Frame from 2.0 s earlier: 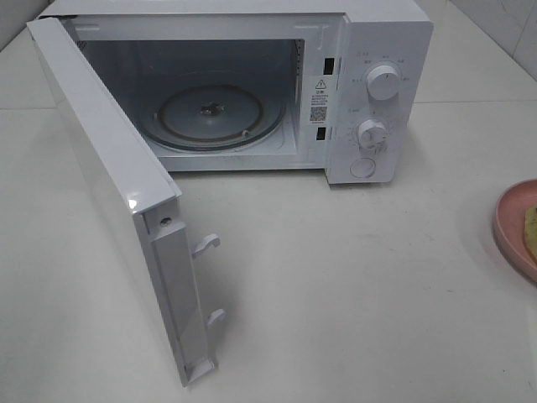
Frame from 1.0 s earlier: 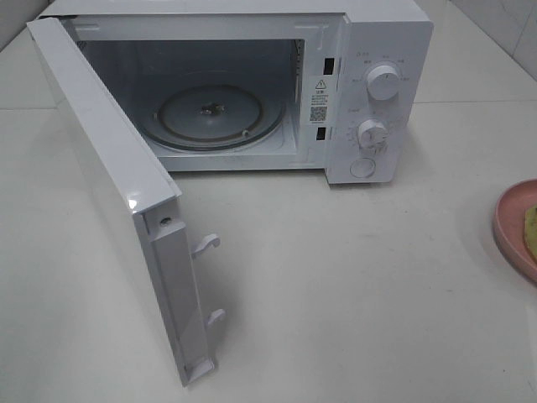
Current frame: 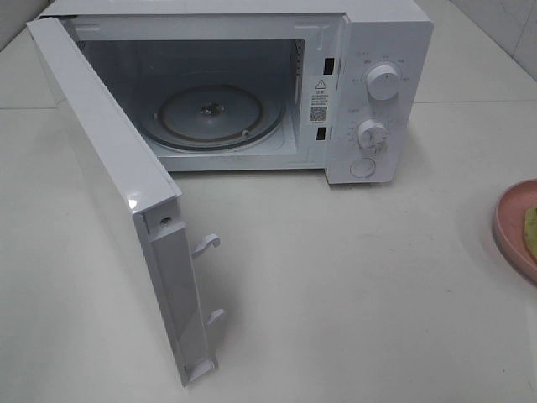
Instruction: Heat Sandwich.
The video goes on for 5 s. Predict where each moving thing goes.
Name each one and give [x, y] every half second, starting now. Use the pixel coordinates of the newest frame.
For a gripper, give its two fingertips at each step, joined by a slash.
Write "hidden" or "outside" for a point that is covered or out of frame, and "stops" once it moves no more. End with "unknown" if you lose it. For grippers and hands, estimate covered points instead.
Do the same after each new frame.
white microwave door: [120, 193] [120, 193] [120, 193] [120, 193] [120, 193] [120, 193] [120, 193] [163, 149] [198, 113] [198, 110] [199, 107]
black robot gripper: outside outside outside outside outside outside [70, 175]/[72, 185] [143, 162]/[145, 171] [211, 150]/[212, 159] [253, 141]/[254, 150] [296, 133]/[296, 142]

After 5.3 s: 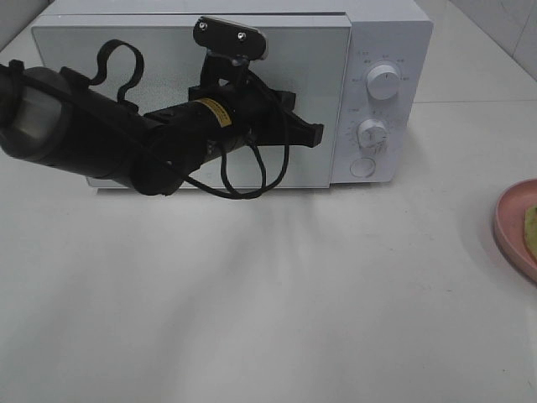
black robot gripper: [321, 128]/[321, 137] [340, 124]/[338, 132] [331, 122]/[330, 131] [303, 132]/[302, 141] [271, 165]/[270, 174] [215, 201]/[213, 210] [77, 169]/[75, 178] outside outside outside outside

